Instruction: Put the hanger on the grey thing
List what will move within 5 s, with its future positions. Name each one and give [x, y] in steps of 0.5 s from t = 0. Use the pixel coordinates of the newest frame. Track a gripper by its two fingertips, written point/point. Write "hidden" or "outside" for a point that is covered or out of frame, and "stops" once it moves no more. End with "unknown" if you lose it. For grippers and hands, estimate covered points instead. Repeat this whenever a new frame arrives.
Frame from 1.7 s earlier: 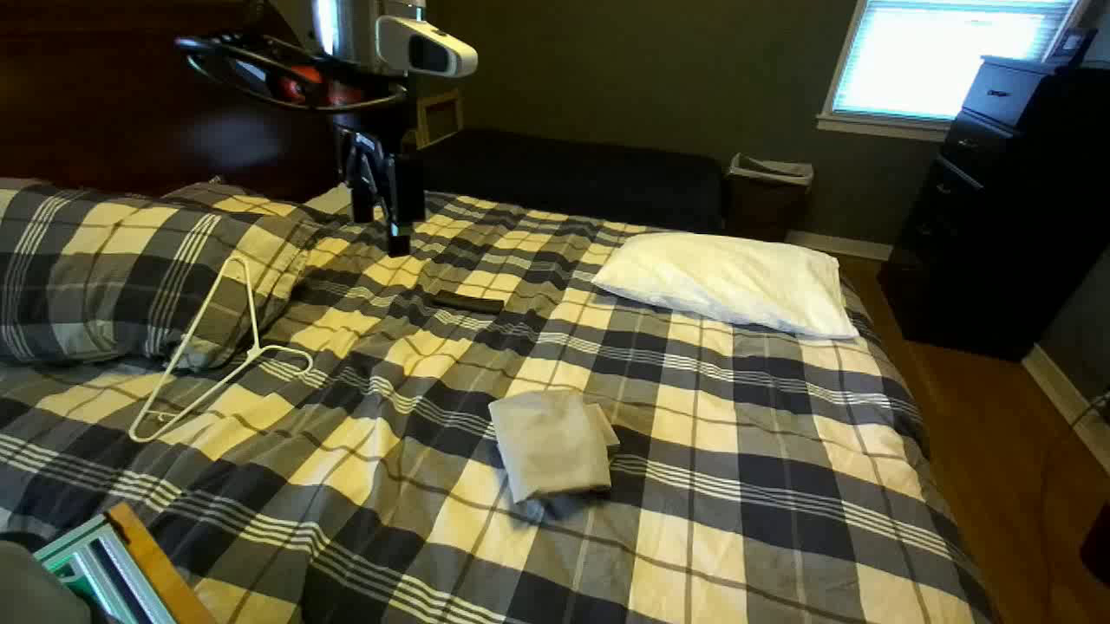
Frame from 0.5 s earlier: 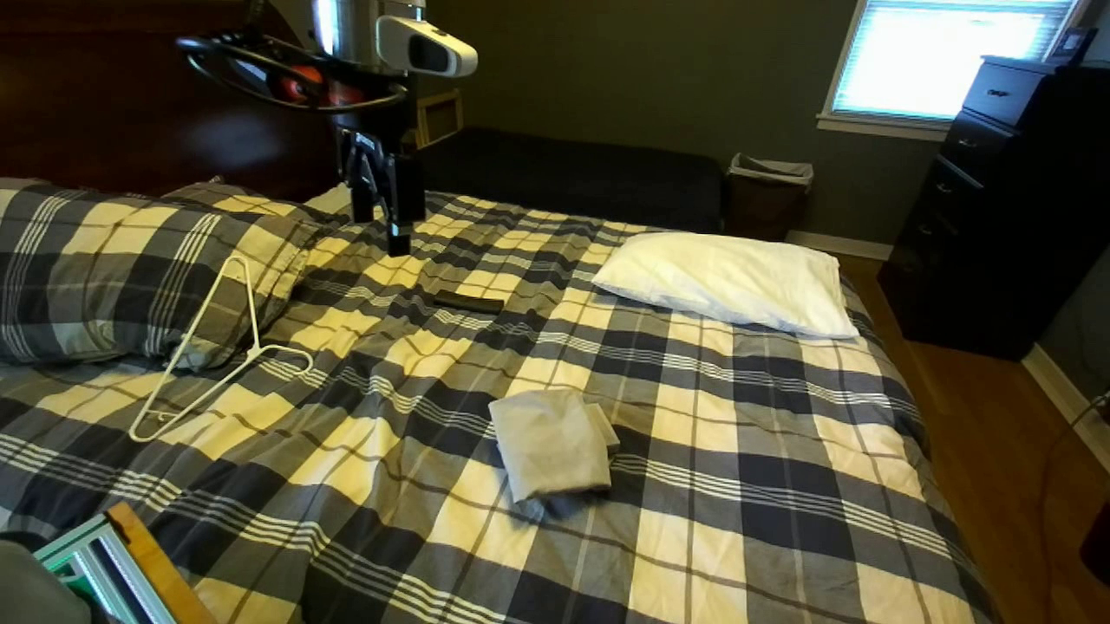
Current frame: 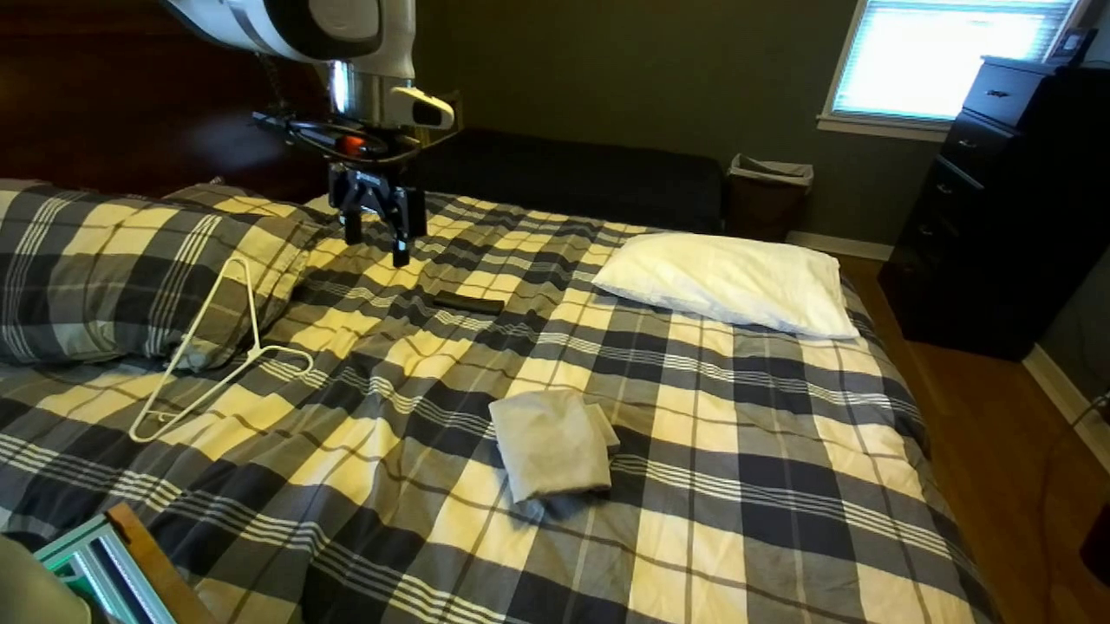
white plastic hanger: [222, 350] [222, 350] [222, 350] [222, 350] [222, 350] [222, 350] [222, 350] [224, 348] [229, 315] [247, 259] [267, 245]
gripper: [402, 265]/[358, 245] [357, 284]/[307, 273] [358, 289]/[306, 281] [327, 331]/[275, 328] [329, 343]/[280, 342] [328, 340]/[282, 345] [308, 339]/[271, 354] [307, 344]/[292, 355] [300, 338]/[298, 339] [309, 287]/[305, 289] [316, 280]/[312, 282]

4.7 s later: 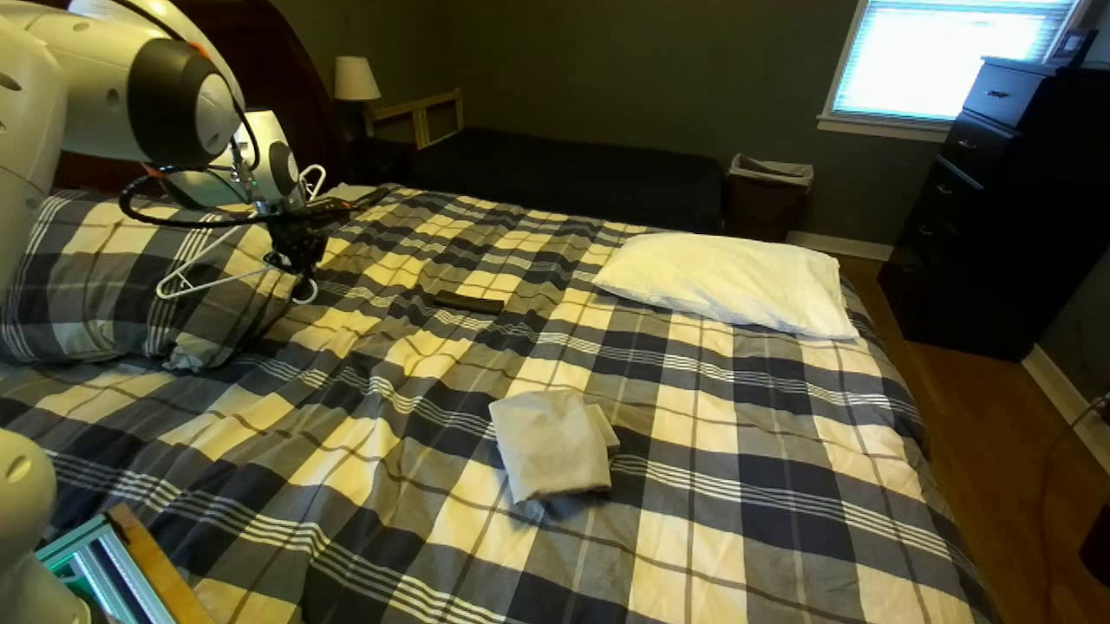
white plastic hanger: [255, 239] [273, 248] [291, 257] [328, 272] [378, 293] [422, 320] [486, 355] [518, 393] [538, 414] [552, 426] [550, 423]
gripper: [313, 280]/[310, 282] [317, 286]/[313, 287] [313, 314]/[308, 314] [315, 317]/[310, 317] [361, 355]/[356, 354] [385, 381]/[381, 378] [415, 388]/[412, 385] [437, 425]/[435, 420] [441, 428]/[439, 423] [473, 431]/[472, 426] [473, 418]/[472, 410]

